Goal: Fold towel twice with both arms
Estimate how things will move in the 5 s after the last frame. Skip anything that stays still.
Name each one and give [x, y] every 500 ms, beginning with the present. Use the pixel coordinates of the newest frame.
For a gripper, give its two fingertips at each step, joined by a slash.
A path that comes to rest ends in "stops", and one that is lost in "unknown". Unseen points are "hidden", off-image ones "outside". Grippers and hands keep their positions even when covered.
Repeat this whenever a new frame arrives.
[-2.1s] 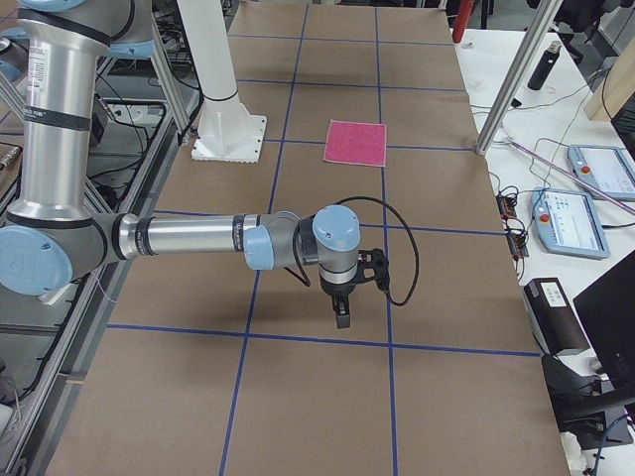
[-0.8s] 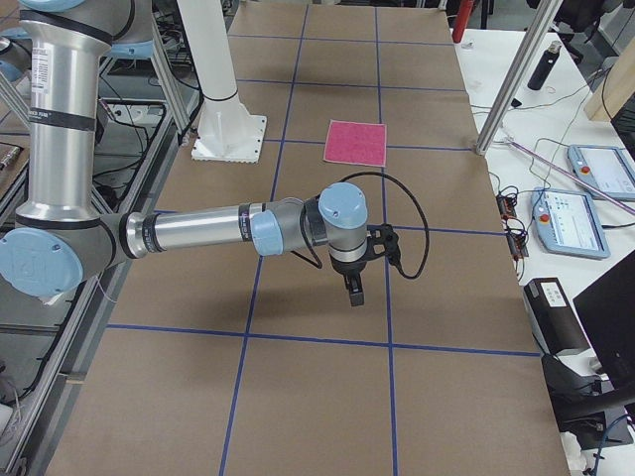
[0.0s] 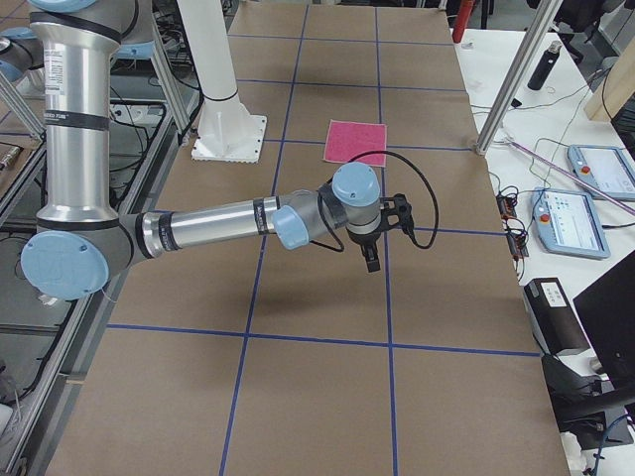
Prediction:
robot's left gripper: outside [363, 16]/[363, 21] [358, 40]/[364, 43] [351, 62]/[360, 66] [344, 86]/[355, 87] [338, 109]/[350, 108] [330, 118]/[340, 118] [329, 121]/[336, 122] stops
robot's right gripper: [364, 233]/[373, 264] [375, 181]/[374, 209] [372, 143]/[362, 166] [353, 131]/[340, 150] [345, 130]/[328, 144] [341, 134]/[324, 149] stops

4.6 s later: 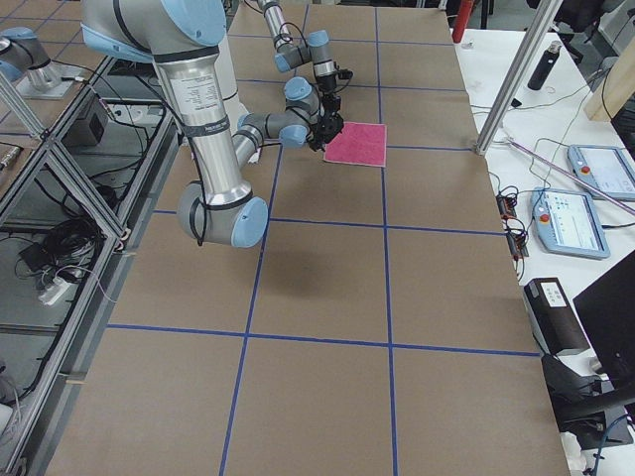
robot's right gripper: [340, 133]/[324, 150] [340, 133]/[324, 150] [340, 133]/[324, 150] [334, 139]/[319, 156] [328, 150]/[315, 165] [327, 155]/[318, 164] [327, 156]/[321, 163] stops

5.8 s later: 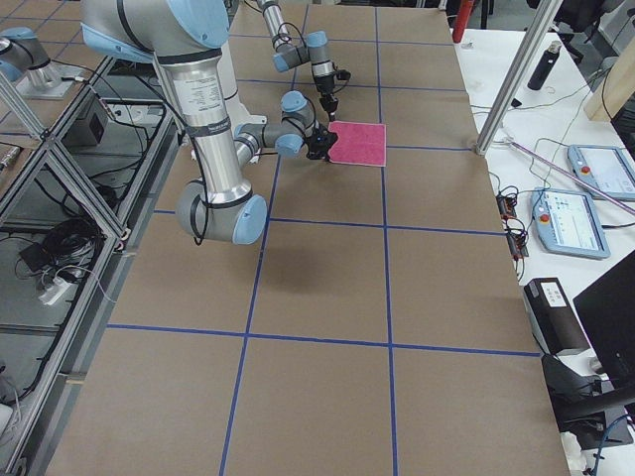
pink and grey towel: [355, 143] [344, 142] [333, 141] [325, 140] [327, 142] [328, 144] [330, 145] stops
robot's left gripper: [332, 122]/[332, 122] [328, 117]/[328, 117] [312, 103]/[312, 103] [311, 108]/[311, 108] [322, 114]/[323, 114] [331, 114]/[331, 114] [337, 117]/[337, 117] [340, 119]/[340, 119] [349, 113]/[356, 113] [344, 110]/[354, 111] [334, 115]/[341, 117]
robot's right gripper: [328, 159]/[328, 159] [326, 149]/[325, 150] [304, 134]/[304, 134] [306, 139]/[306, 139] [322, 145]/[321, 145] [329, 149]/[329, 149] [333, 150]/[333, 151] [336, 152]/[336, 153] [350, 143]/[339, 157] [354, 142]/[344, 160] [359, 153]/[356, 172]

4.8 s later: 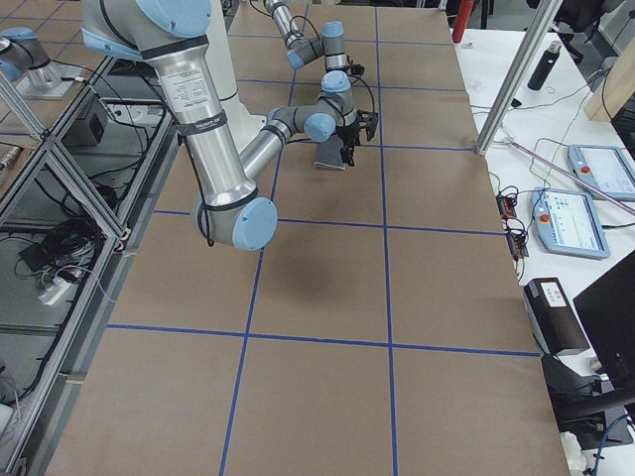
pink and grey towel: [333, 147] [333, 147] [333, 147] [333, 147] [333, 147] [333, 147] [333, 147] [334, 146] [336, 138] [338, 131] [339, 124]
robot's left gripper: [337, 113]/[345, 115] [329, 118]/[334, 121] [325, 121]/[330, 126] [326, 123]/[330, 126] [326, 122]/[331, 125] [326, 123]/[331, 125] [326, 124]/[330, 125] [326, 124]/[329, 125] [328, 122]/[328, 122] [338, 107]/[338, 107] [345, 96]/[345, 96]
robot's right gripper: [357, 146]/[352, 165] [364, 163]/[365, 182] [368, 165]/[370, 184] [368, 165]/[370, 184] [368, 164]/[370, 183] [368, 164]/[370, 183] [368, 164]/[370, 183] [368, 163]/[370, 182] [368, 164]/[370, 183] [371, 172]/[375, 192] [379, 188]/[386, 208]

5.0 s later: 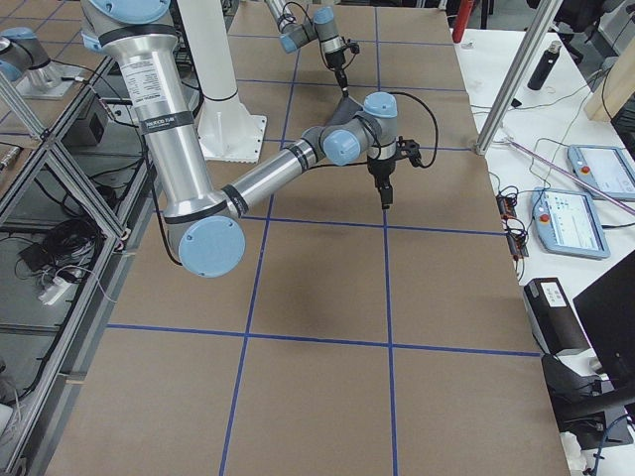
robot's left gripper: [345, 97]/[345, 97] [338, 104]/[338, 104] [333, 116]/[333, 116] [335, 130]/[335, 130] [333, 133]/[333, 134] [336, 118]/[334, 125] [347, 77]/[342, 89] [362, 29]/[355, 41] outside/[348, 4] outside outside
robot's right gripper: [379, 188]/[386, 208] [380, 190]/[387, 210] [380, 190]/[387, 210] [380, 190]/[387, 210] [380, 190]/[387, 211] [382, 195]/[389, 216] [374, 240]/[385, 265] [341, 281]/[350, 312] [337, 283]/[341, 316] stops

